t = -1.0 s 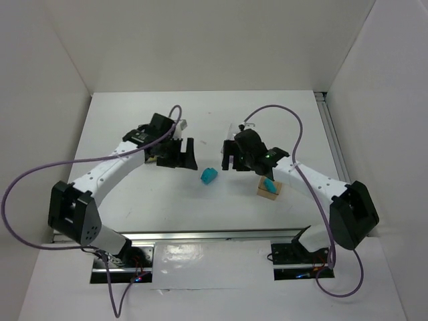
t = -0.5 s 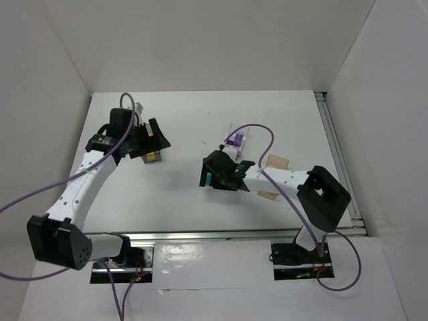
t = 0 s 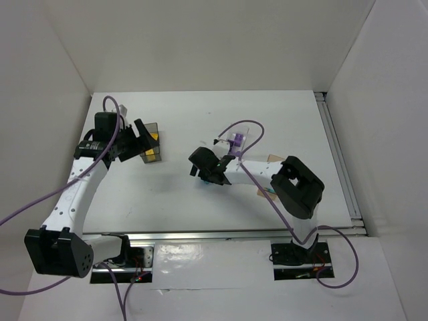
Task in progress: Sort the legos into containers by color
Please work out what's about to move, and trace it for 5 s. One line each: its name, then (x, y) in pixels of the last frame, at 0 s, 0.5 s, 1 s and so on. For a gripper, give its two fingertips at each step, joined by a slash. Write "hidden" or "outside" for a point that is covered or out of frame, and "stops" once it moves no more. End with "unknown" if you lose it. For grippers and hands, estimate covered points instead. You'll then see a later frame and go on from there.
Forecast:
small teal lego brick: (207, 181) hidden (211, 169) (207, 174) (207, 174) (206, 170) (210, 162) (225, 157) hidden (277, 174) (276, 172)
rounded teal lego with pink print: (210, 180) hidden (214, 172) (214, 176) (215, 178) (217, 173) (239, 167) (275, 167) (273, 173) (274, 176) (275, 175)
robot's left gripper: (138, 152)/(156, 144) (141, 156)/(158, 148) (158, 154)/(172, 149) (193, 160)/(197, 163) (207, 174)/(205, 179) (209, 177)/(208, 178) (199, 161)/(200, 161) (226, 160)/(229, 161) (251, 165)/(254, 166) (270, 168)/(277, 170) (258, 166)/(274, 171)
robot's right gripper: (196, 171)/(215, 177) (211, 177)/(220, 180) (213, 168)/(221, 168) (213, 179)/(214, 176) (214, 182)/(214, 179) (214, 182)/(214, 179) (239, 162)/(245, 162) (275, 163)/(283, 166) (283, 155)/(303, 168) (309, 146)/(327, 164) (310, 146)/(329, 164)

